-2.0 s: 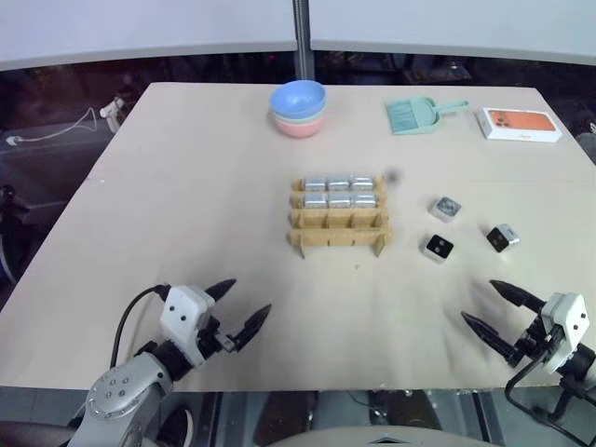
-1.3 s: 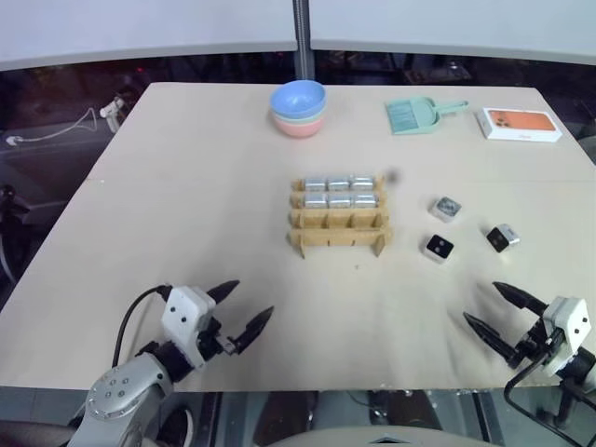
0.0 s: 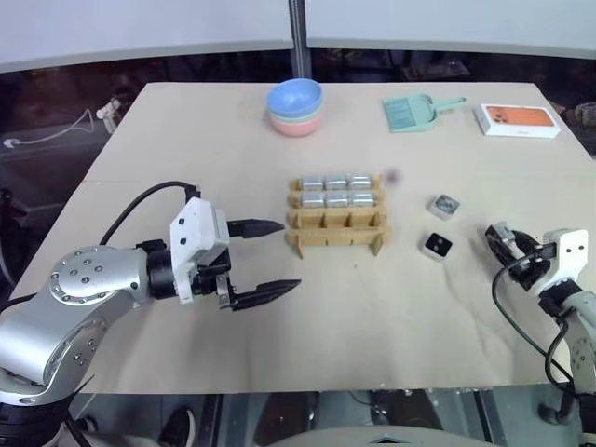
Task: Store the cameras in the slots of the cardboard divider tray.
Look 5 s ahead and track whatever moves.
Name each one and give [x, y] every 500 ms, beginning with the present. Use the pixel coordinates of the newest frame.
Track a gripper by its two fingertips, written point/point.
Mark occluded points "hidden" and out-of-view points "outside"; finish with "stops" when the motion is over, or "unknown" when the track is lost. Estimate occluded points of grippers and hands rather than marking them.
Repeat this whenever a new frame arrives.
small silver cube camera: [500, 235] [499, 234] [394, 186] [321, 206] [294, 210] [299, 218] [299, 224] [295, 224] [296, 223] [287, 218] [290, 218]
small silver cube camera: [436, 247] [436, 247] [428, 243] [428, 242] hidden hidden [424, 241] [420, 238] hidden hidden [419, 239]
small silver cube camera: [443, 207] [443, 207] hidden hidden hidden hidden hidden hidden [431, 198] [429, 198] hidden
cardboard divider tray: [337, 214] [337, 214] [329, 213] [329, 213] [329, 213] [327, 214] [325, 214] stops
left gripper: [285, 226]/[302, 280] [283, 232]/[299, 286] [262, 223]/[277, 275] [205, 231]/[228, 276] [183, 221]/[209, 268] [184, 226]/[209, 274] [194, 223]/[215, 271] [198, 226]/[218, 273] [198, 244]/[215, 293] [197, 240]/[215, 289] [195, 238]/[211, 287]
right gripper: [508, 230]/[486, 235] [507, 228]/[487, 233] [399, 176]/[378, 190] [323, 196]/[315, 213] [295, 199]/[288, 217] [300, 206]/[292, 224] [311, 152]/[301, 195] [307, 186]/[305, 229] [302, 195]/[301, 229] [297, 208]/[292, 224] [299, 205]/[292, 224]

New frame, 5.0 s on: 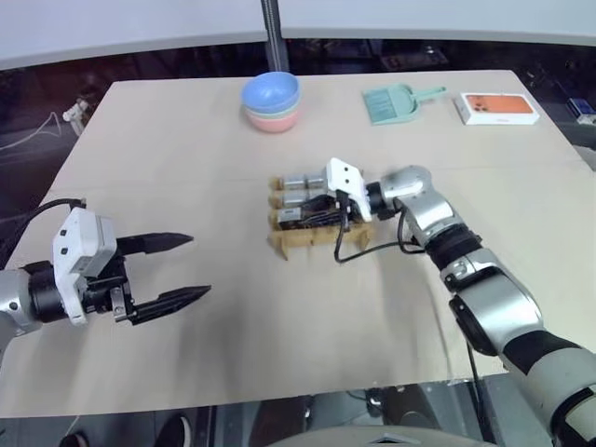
small silver cube camera: [419, 239] hidden [423, 240] [426, 240] [426, 240] [426, 240] [386, 242] [338, 242] [332, 238] [326, 245] [334, 238]
left gripper: [195, 238]/[211, 287] [195, 237]/[212, 287] [201, 231]/[216, 281] [229, 220]/[238, 272] [234, 217]/[240, 270] [231, 219]/[237, 272] [268, 228]/[279, 269] [313, 237]/[329, 262] [313, 247]/[326, 269] [310, 242]/[320, 250] [319, 237]/[329, 244]
right gripper: [299, 205]/[292, 224] [298, 198]/[292, 222] [325, 174]/[317, 217] [426, 217]/[404, 252] [447, 225]/[422, 255] [435, 233]/[417, 254] [393, 228]/[382, 255] [341, 222]/[339, 259] [333, 219]/[335, 255] [327, 226]/[329, 263] [330, 209]/[327, 263]

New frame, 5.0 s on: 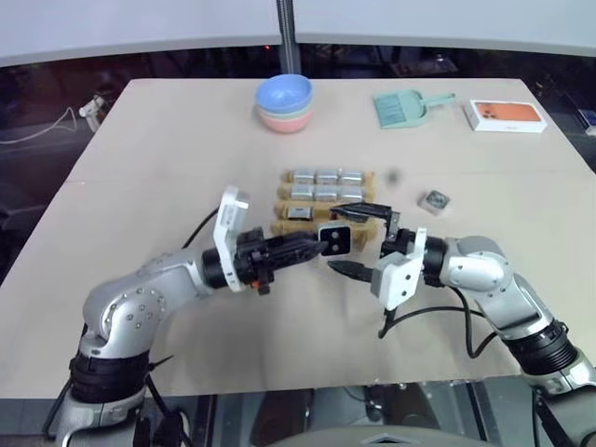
small silver cube camera: [334, 238] [313, 201] [320, 200] [328, 198] [329, 204] [330, 208] stops
left gripper: [319, 237]/[329, 244] [304, 191]/[314, 205] [314, 191]/[320, 204] [324, 191]/[326, 204] [328, 197]/[326, 210] [330, 203]/[328, 213] [333, 208]/[330, 217] [314, 185]/[311, 216] [289, 167]/[290, 212] [266, 168]/[270, 219] [267, 171]/[282, 208]
right gripper: [330, 209]/[327, 263] [405, 207]/[388, 255] [417, 206]/[397, 254] [428, 205]/[406, 253] [438, 204]/[413, 252] [438, 201]/[412, 249] [439, 198]/[412, 246] [450, 195]/[421, 236] [470, 192]/[436, 221] [469, 190]/[438, 212] [450, 189]/[427, 208]

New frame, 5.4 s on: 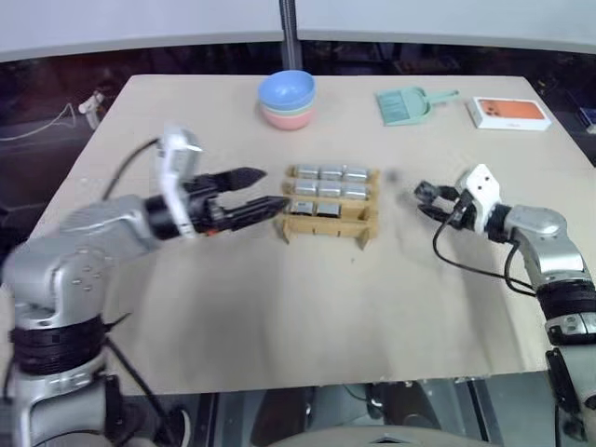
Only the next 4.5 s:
small silver cube camera: [426, 194] [393, 194] [360, 202] [343, 206] [359, 201] [365, 193] [362, 205] [365, 210] stops
left gripper: [267, 173]/[291, 199] [305, 185]/[325, 197] [326, 198]/[338, 206] [341, 204]/[350, 209] [355, 196]/[362, 206] [362, 186]/[367, 200] [360, 197]/[362, 211] [361, 196]/[357, 224] [328, 150]/[334, 183] [229, 245]/[253, 269]
right gripper: [434, 188]/[417, 206] [399, 181]/[388, 210] [363, 185]/[358, 220] [354, 191]/[351, 231] [420, 208]/[408, 255] [456, 227]/[438, 276] [456, 219]/[432, 267] [455, 214]/[430, 261] [457, 210]/[432, 254] [468, 226]/[445, 258]

